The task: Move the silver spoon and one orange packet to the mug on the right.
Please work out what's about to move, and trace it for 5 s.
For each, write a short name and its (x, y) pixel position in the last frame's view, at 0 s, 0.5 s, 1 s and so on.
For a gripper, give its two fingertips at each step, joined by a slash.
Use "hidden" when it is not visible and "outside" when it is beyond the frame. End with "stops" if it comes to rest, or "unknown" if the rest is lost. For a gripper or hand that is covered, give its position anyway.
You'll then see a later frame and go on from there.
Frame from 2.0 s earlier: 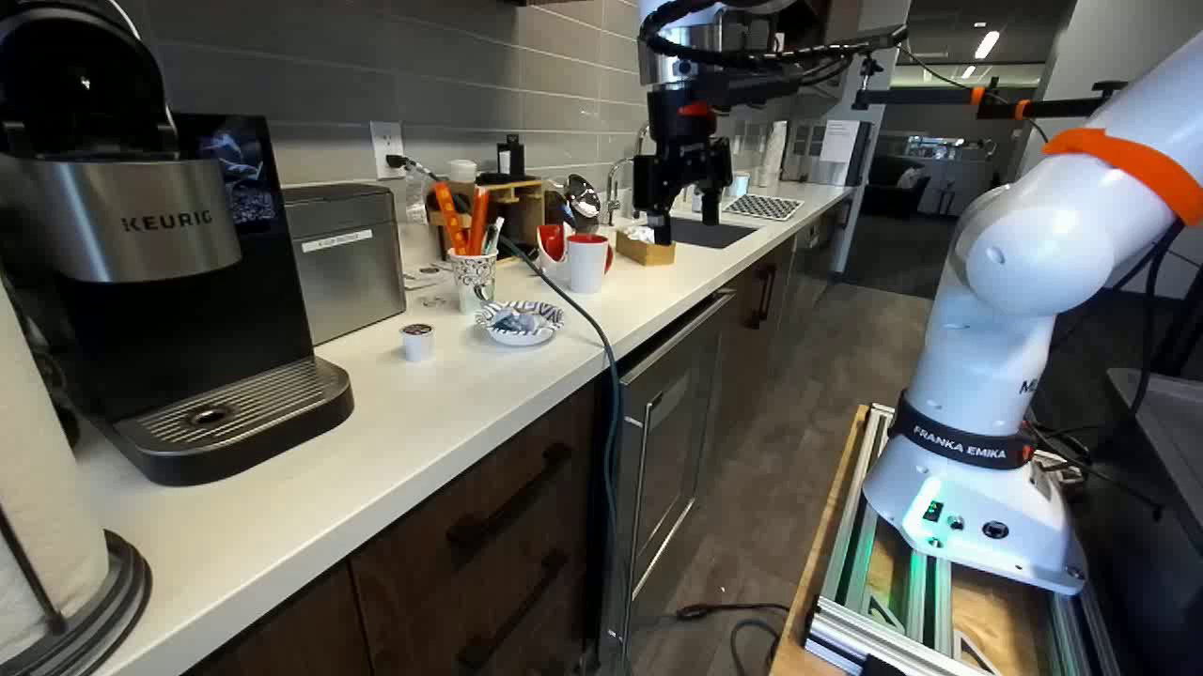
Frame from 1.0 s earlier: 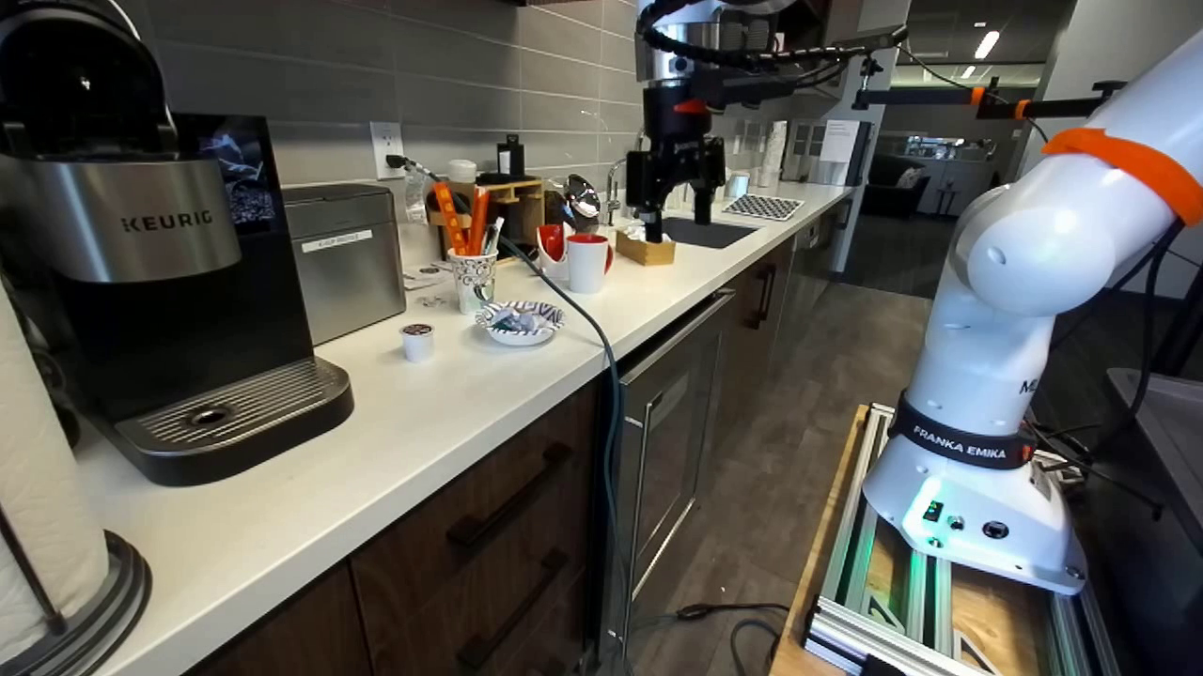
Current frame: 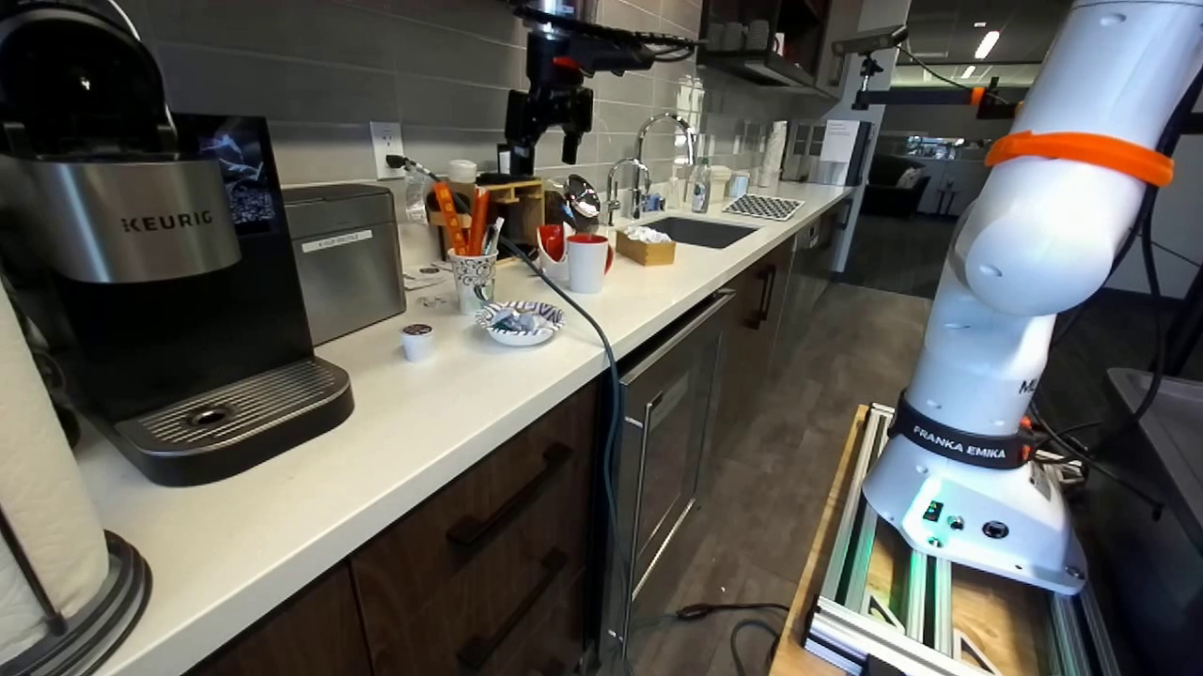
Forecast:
gripper: (567, 163)/(528, 174) (562, 162)/(524, 173) (547, 163)/(514, 167) (553, 187)/(533, 186) (540, 190)/(515, 192) (524, 221)/(496, 225) (506, 229)/(478, 236) (500, 224)/(473, 232) (493, 228)/(481, 232) (489, 229)/(488, 230) (484, 214)/(484, 215)

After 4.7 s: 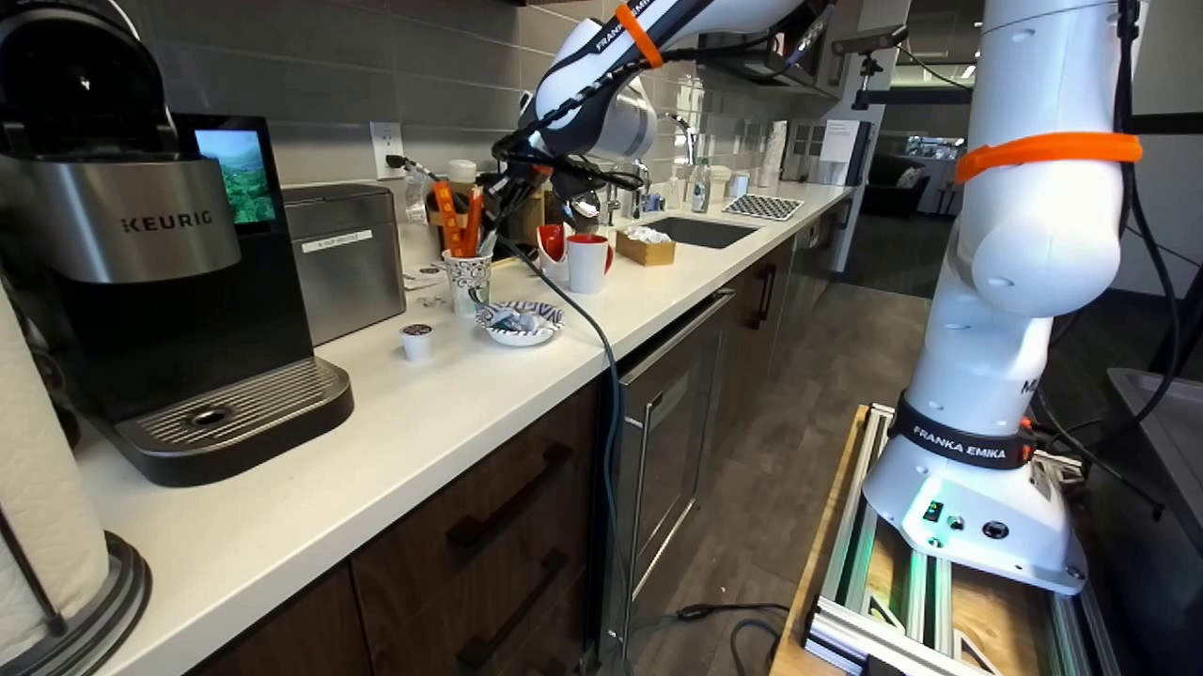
silver spoon: (474, 257) (481, 237) (489, 212) (507, 179) (534, 167) (558, 185) (581, 203) (592, 224) (588, 244) stops
gripper: (487, 227)/(486, 228) (488, 202)/(487, 202) (502, 170)/(501, 170) (510, 138)/(509, 138) (573, 120)/(572, 120) (616, 143)/(615, 143) (609, 167)/(607, 167) (607, 187)/(606, 187) (598, 212)/(596, 211) (602, 191)/(580, 189) (571, 187)/(533, 181)

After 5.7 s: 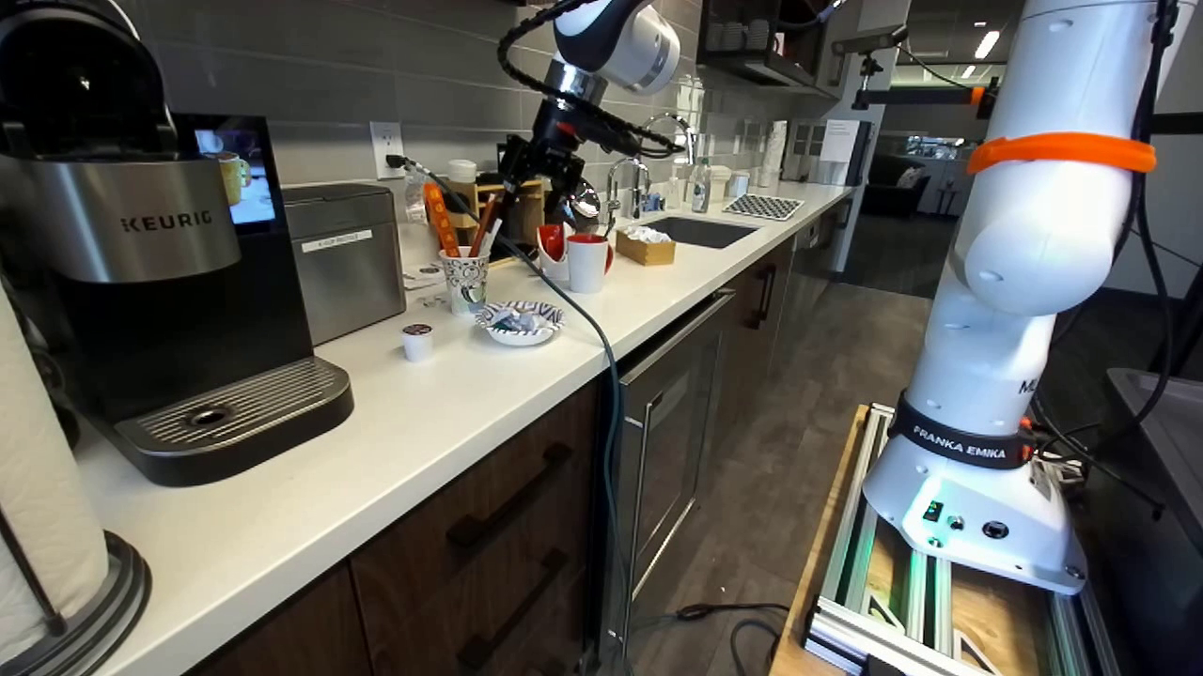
orange stick packet: (477, 240) (477, 240) (477, 240) (477, 240) (477, 239) (473, 225) (482, 187) (531, 149) (577, 133) (599, 165) (598, 178)
gripper: (547, 214)/(509, 208) (545, 211)/(508, 206) (521, 188)/(482, 182) (508, 201)/(476, 196) (489, 199)/(478, 197) (479, 184)/(476, 184) (492, 131)/(489, 131) (535, 68)/(532, 65) (606, 86)/(604, 85) (615, 129)/(612, 128) (616, 139)/(614, 138)

